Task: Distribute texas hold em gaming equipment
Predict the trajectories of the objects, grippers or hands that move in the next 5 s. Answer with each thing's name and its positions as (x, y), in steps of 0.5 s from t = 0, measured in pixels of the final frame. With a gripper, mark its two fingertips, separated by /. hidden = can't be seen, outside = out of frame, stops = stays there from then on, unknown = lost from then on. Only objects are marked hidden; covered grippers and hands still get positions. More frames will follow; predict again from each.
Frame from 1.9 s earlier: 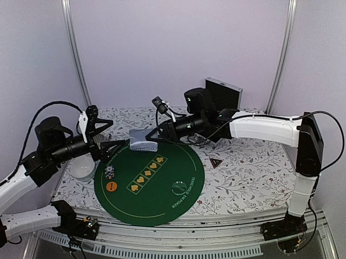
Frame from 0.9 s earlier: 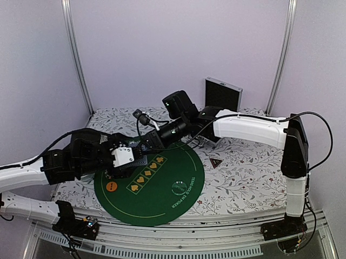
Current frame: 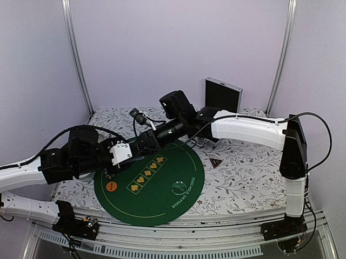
robot's right gripper: (129, 153)/(134, 151) (134, 152)/(141, 150) (135, 152)/(141, 150) (135, 150)/(142, 149) (136, 145)/(144, 145) (132, 148)/(137, 150) (135, 149)/(136, 150) (135, 150)/(136, 150) (135, 150)/(137, 150) (135, 146)/(140, 146) (144, 139)/(148, 140)

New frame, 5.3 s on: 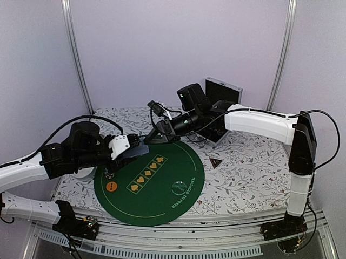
deck of blue-backed playing cards: (135, 149) (134, 150) (130, 150) (124, 142) (120, 135) (120, 136) (125, 140) (128, 144) (128, 147) stops
blue-backed playing card: (136, 148) (137, 145) (147, 134) (158, 146) (120, 202) (121, 206) stops
robot's left gripper: (131, 144)/(136, 158) (131, 145)/(135, 158) (129, 144)/(134, 156) (120, 135)/(127, 146) (116, 131)/(124, 142) (116, 132)/(124, 142) (122, 134)/(128, 146) (128, 138)/(133, 151) (128, 142)/(132, 154) stops
robot's right gripper: (145, 142)/(148, 143) (145, 146)/(145, 146) (157, 130)/(158, 130) (163, 149)/(164, 149) (125, 197)/(126, 197) (126, 197)/(133, 198) (152, 137)/(165, 140) (128, 143)/(137, 142) (131, 144)/(142, 144) (136, 143)/(146, 142) (139, 142)/(143, 142)

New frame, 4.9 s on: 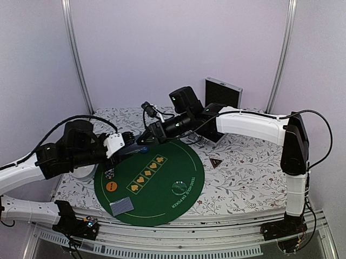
blue-backed playing card: (131, 145) (135, 144) (145, 133) (157, 124) (158, 134) (158, 139) stops
robot's right gripper: (139, 142)/(143, 142) (143, 142)/(143, 142) (154, 127)/(154, 127) (175, 116)/(176, 116) (168, 138)/(168, 138) (163, 136)/(164, 136) (164, 135)/(173, 141) (153, 112)/(168, 109) (143, 126)/(152, 120) (130, 144)/(138, 139) (132, 143)/(142, 138)

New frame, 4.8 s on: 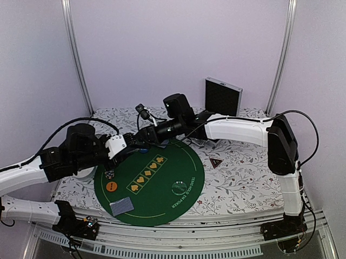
deck of blue-backed playing cards: (128, 147) (128, 147) (128, 147) (128, 147) (128, 147) (127, 146) (125, 142) (124, 140) (124, 140) (127, 143) (129, 149)
blue-backed playing card: hidden (130, 146) (131, 144) (134, 142) (144, 127) (156, 124) (132, 180) (121, 208) stops
robot's left gripper: (127, 142)/(132, 153) (127, 142)/(132, 153) (127, 142)/(131, 153) (127, 142)/(131, 153) (127, 142)/(131, 153) (125, 140)/(130, 151) (122, 137)/(128, 148) (120, 134)/(126, 145) (121, 135)/(128, 146) (127, 139)/(132, 151) (130, 143)/(134, 155)
robot's right gripper: (130, 144)/(139, 139) (135, 142)/(143, 138) (138, 141)/(140, 140) (141, 139)/(142, 139) (154, 117)/(155, 117) (166, 130)/(167, 130) (127, 198)/(127, 198) (127, 202)/(130, 202) (125, 188)/(135, 188) (156, 151)/(170, 148) (137, 141)/(146, 130)

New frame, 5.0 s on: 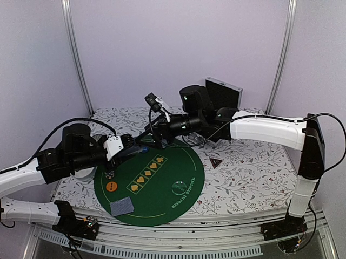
blue-backed playing card: hidden hidden (129, 148) (131, 145) (136, 138) (157, 115) (158, 131) (158, 136) (158, 137) (159, 139) (159, 141)
robot's right gripper: (136, 142)/(144, 131) (127, 149)/(136, 139) (134, 145)/(145, 136) (138, 144)/(140, 141) (144, 139)/(144, 138) (173, 106)/(174, 106) (164, 133)/(164, 134) (163, 136)/(164, 137) (166, 136)/(171, 139) (158, 106)/(175, 104) (159, 114)/(171, 97)

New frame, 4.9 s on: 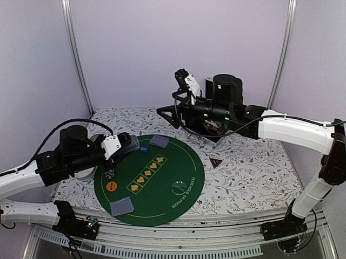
blue-backed playing card: hidden hidden hidden (128, 146) (129, 145) (131, 143) (137, 135) (162, 121) hidden (140, 184) (148, 187)
robot's right gripper: (157, 111)/(172, 96) (138, 127)/(147, 115) (128, 141)/(137, 131) (130, 143)/(139, 134) (135, 140)/(140, 134) (138, 138)/(139, 136) (144, 131)/(145, 131) (175, 106)/(175, 106) (153, 152)/(153, 152) (150, 180)/(150, 179) (149, 195)/(149, 194)

